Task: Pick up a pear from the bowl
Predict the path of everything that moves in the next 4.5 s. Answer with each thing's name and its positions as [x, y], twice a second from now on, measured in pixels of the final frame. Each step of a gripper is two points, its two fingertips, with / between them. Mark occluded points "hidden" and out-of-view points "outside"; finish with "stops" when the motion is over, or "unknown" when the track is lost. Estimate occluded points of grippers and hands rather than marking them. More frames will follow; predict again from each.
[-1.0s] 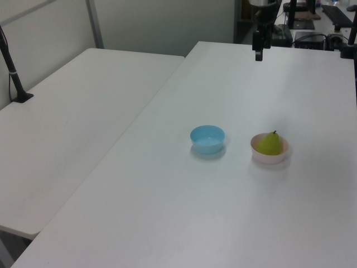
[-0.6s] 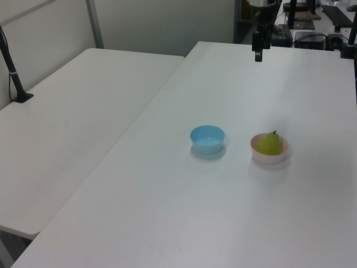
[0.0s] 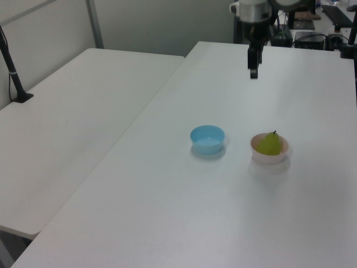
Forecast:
green pear: [269, 145] [269, 145] [269, 145] [267, 146] [268, 147] [264, 121] [261, 92] [256, 102] [252, 111] [252, 111]
black robot gripper: [254, 78]/[258, 63] [260, 120]/[259, 102] [267, 142]/[264, 123] [271, 157]/[266, 138] [271, 157]/[268, 143] [267, 129]/[264, 117] [263, 99]/[262, 88] [256, 108]/[257, 97] [252, 111]/[253, 99] [247, 99]/[250, 85]

